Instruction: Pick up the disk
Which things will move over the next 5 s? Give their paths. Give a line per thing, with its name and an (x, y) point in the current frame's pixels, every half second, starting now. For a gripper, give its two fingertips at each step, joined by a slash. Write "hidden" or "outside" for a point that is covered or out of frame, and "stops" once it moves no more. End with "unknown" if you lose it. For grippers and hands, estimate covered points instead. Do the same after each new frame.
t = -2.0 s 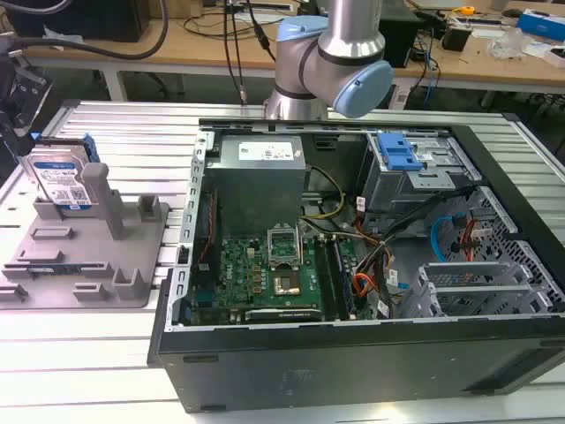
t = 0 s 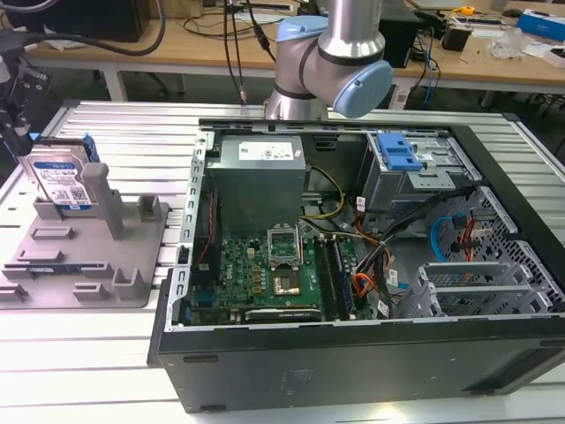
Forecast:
black two-finger gripper: (19, 160)/(29, 152) (25, 156)/(24, 147) (36, 151)/(18, 138) (41, 148)/(15, 135) (41, 148)/(15, 135) (40, 148)/(16, 136) (39, 146)/(17, 137) (37, 146)/(19, 138) (36, 146)/(22, 139) stops

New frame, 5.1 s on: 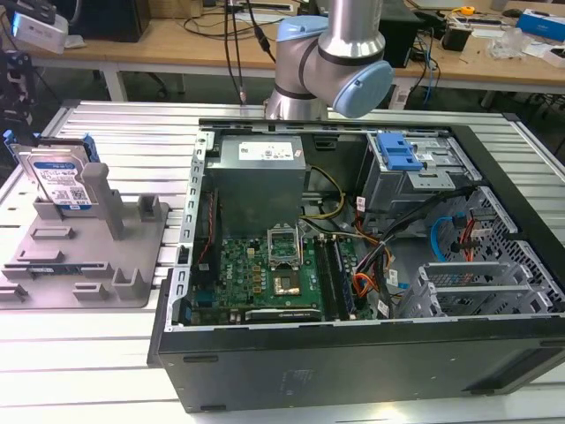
black two-finger gripper: (32, 147)/(26, 139) (31, 147)/(26, 138) (31, 147)/(27, 137) (30, 147)/(27, 137) (28, 147)/(34, 133) (26, 147)/(40, 129) (24, 146)/(41, 126) (22, 144)/(38, 125) (20, 143)/(35, 123) stops

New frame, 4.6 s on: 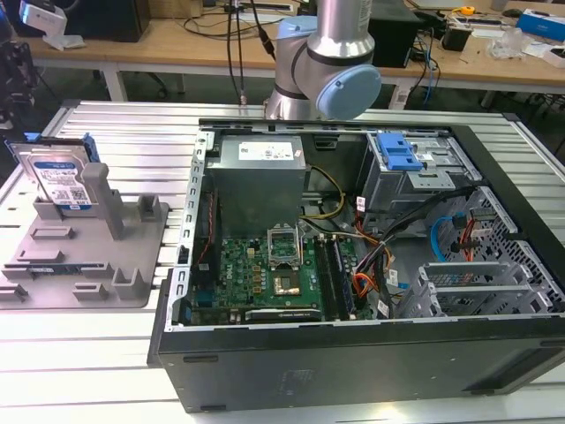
black two-finger gripper: (17, 141)/(31, 121) (18, 144)/(32, 124) (20, 148)/(34, 127) (22, 151)/(35, 130) (24, 154)/(37, 133) (25, 156)/(38, 135) (27, 158)/(39, 138) (29, 160)/(41, 140) (30, 162)/(41, 142) (32, 162)/(39, 144) (33, 162)/(38, 146)

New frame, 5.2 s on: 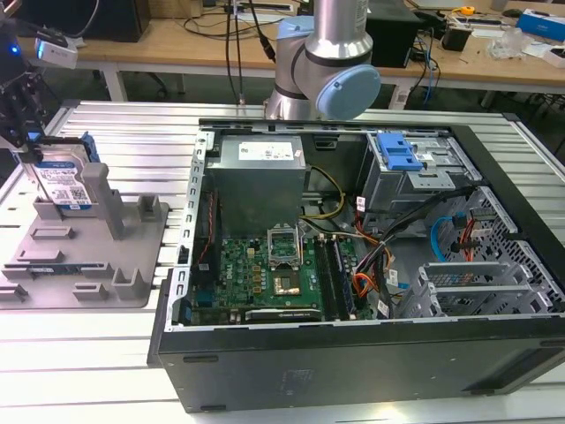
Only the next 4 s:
hard disk in blue caddy: (59, 172) (58, 172) (56, 168) (52, 159) (45, 145) (37, 125) (28, 105) (21, 89) (14, 73)
black two-finger gripper: (33, 162)/(38, 146) (32, 161)/(37, 145) (29, 157)/(34, 140) (21, 145)/(27, 128) (12, 128)/(19, 110) outside outside outside outside

